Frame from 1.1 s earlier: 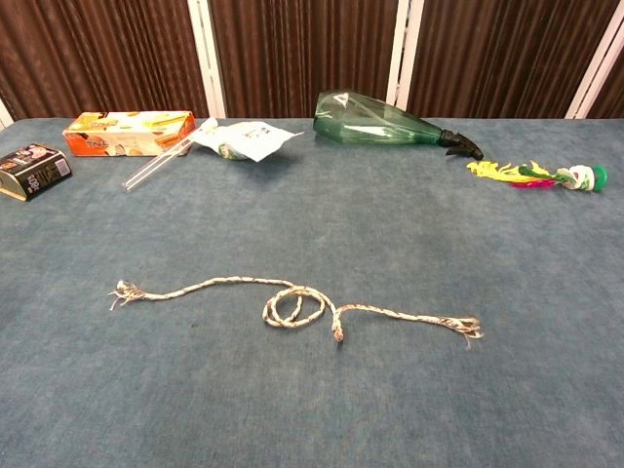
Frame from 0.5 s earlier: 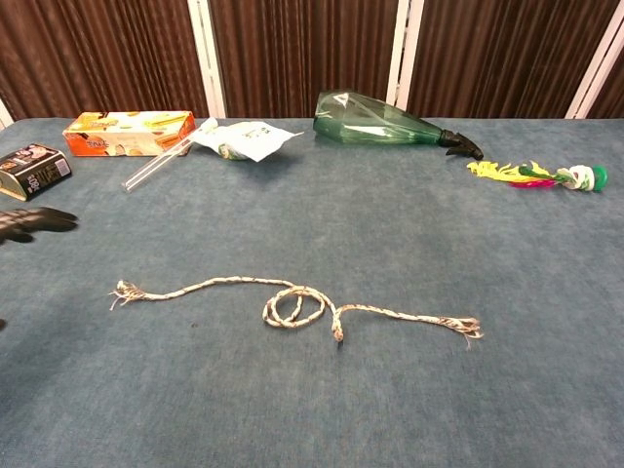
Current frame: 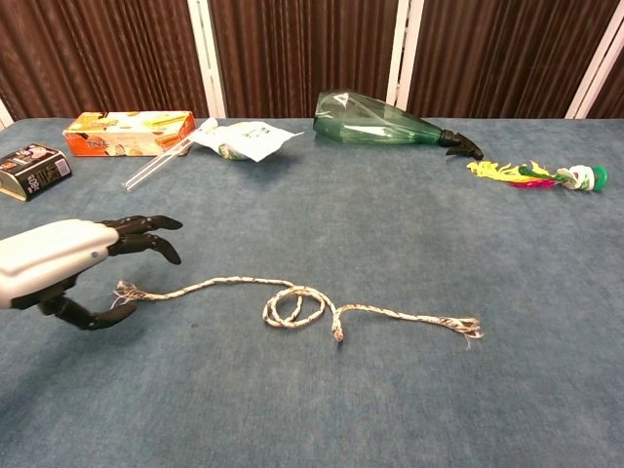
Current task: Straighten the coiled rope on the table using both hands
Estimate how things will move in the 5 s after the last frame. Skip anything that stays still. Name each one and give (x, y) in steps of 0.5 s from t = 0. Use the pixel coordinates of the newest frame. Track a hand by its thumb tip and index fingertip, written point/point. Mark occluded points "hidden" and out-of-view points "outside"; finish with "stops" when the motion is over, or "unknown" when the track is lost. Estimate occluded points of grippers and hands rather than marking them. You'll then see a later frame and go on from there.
white braided rope with frayed ends: (298, 303) (298, 303) (298, 303) (298, 304) (296, 305) (294, 306) (292, 305) (291, 305) (290, 303) (297, 295) (320, 265)
left robot hand: (134, 308)/(178, 261) (140, 297)/(162, 277) (138, 299)/(147, 289) (135, 299)/(140, 289) (125, 292)/(128, 282) (109, 282)/(112, 272) (104, 278)/(106, 269) (101, 277)/(103, 268) (93, 267)/(95, 258) (67, 248)/(69, 240) (29, 232)/(31, 224)
right robot hand: outside outside outside outside outside (525, 332)/(488, 297) (462, 336)/(438, 313) (452, 330)/(439, 316) (465, 313)/(460, 304) (522, 275)/(519, 265) (602, 233)/(599, 223)

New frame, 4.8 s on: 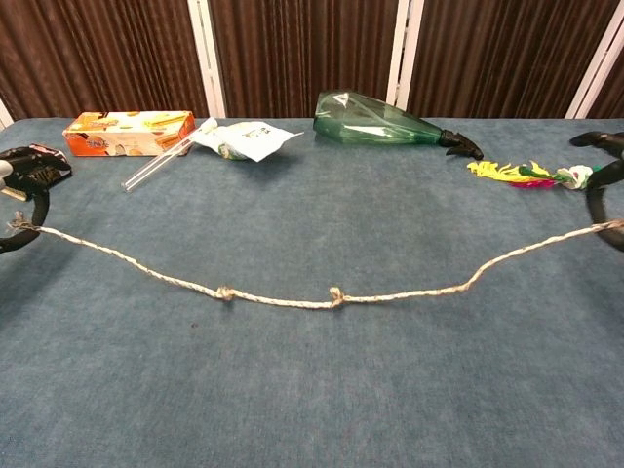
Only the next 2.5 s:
white braided rope with frayed ends: (314, 282) (331, 231) (335, 262) (337, 282) stops
left robot hand: (36, 232)/(37, 223) (16, 232)/(18, 224) (28, 246)/(32, 238) (38, 260)/(55, 246) (10, 257)/(8, 203) outside

